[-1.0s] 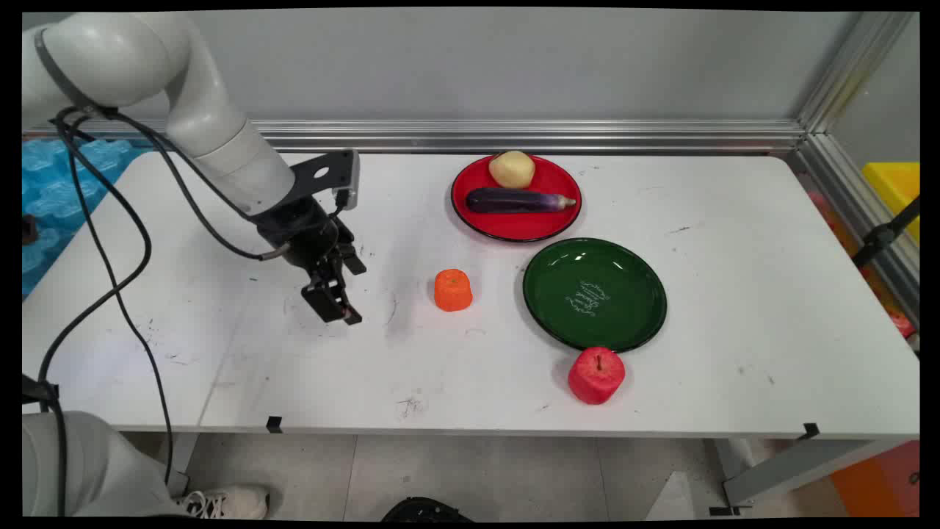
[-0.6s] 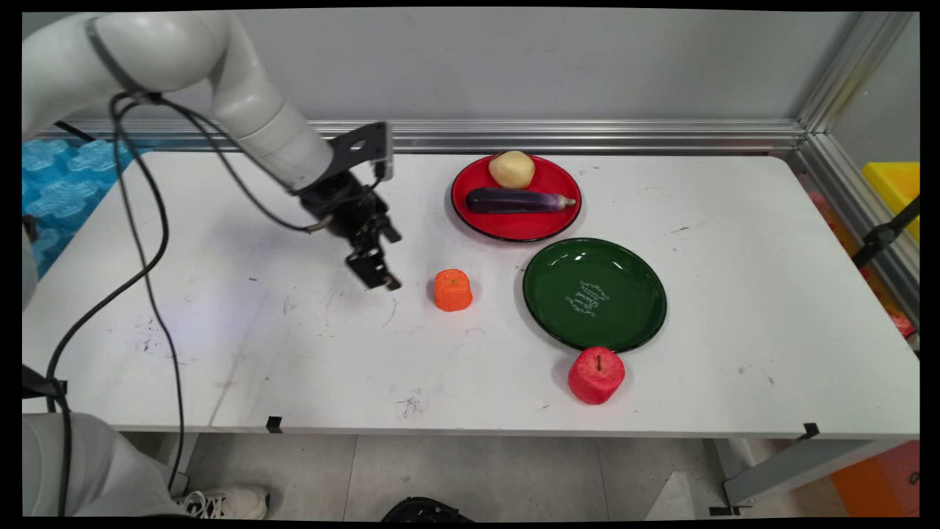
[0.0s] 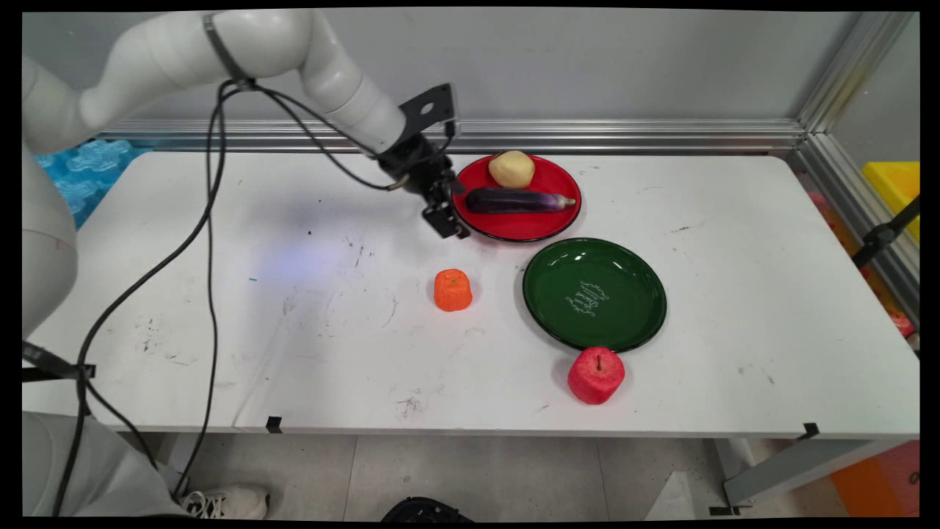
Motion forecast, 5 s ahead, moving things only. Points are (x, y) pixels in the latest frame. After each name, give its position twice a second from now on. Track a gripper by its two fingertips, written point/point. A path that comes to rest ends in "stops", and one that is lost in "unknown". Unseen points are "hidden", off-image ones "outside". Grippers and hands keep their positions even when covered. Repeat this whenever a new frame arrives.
purple eggplant: (515, 200) (515, 200) (516, 201) (517, 200) (519, 199) (521, 190) (501, 195) (464, 212) (437, 230) (426, 244) (433, 252)
black robot gripper: (463, 235)/(460, 191) (493, 219)/(490, 178) (506, 214)/(503, 178) (513, 210)/(511, 187) (513, 207)/(514, 188) (516, 199)/(516, 179) (494, 206)/(495, 185) (459, 222)/(460, 202) (432, 240)/(434, 218) (421, 253)/(423, 232) (428, 261)/(430, 241)

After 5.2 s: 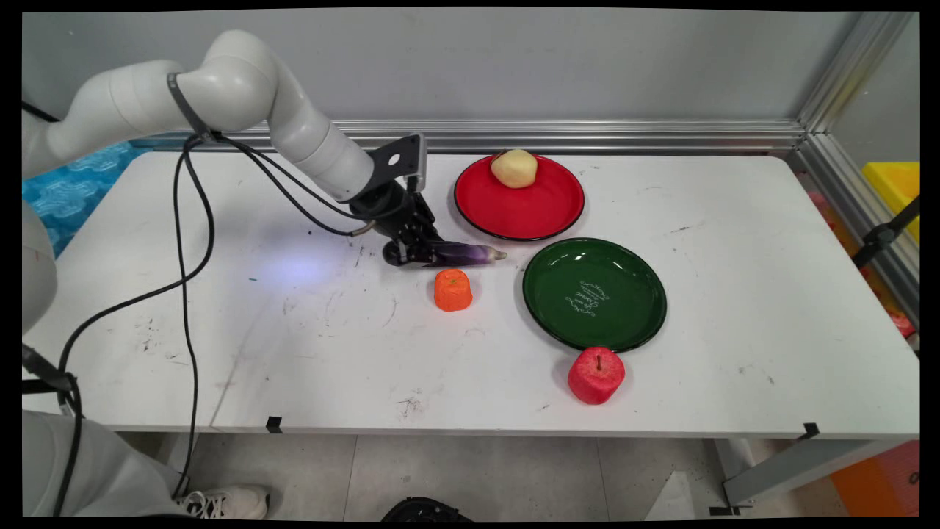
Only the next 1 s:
black robot gripper: (433, 263)/(435, 242) (445, 264)/(447, 242) (452, 273)/(454, 229)

